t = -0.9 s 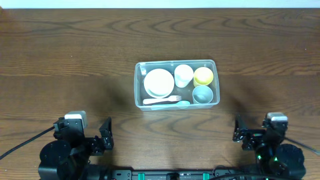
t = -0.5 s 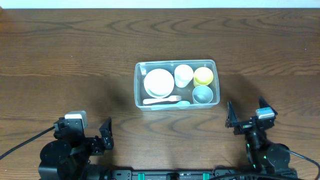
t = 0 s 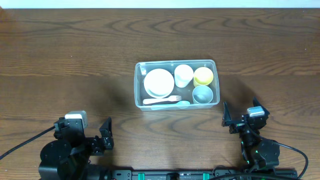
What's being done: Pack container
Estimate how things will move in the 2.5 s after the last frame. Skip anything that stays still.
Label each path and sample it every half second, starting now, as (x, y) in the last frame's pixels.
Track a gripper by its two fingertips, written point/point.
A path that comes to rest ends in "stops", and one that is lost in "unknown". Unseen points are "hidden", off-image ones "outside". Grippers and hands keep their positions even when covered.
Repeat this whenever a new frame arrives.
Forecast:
robot's left gripper: (80, 120)/(109, 119) (80, 120)/(109, 119) (81, 126)/(110, 124) (88, 108)/(113, 107) (87, 102)/(112, 101) (87, 102)/(112, 101)

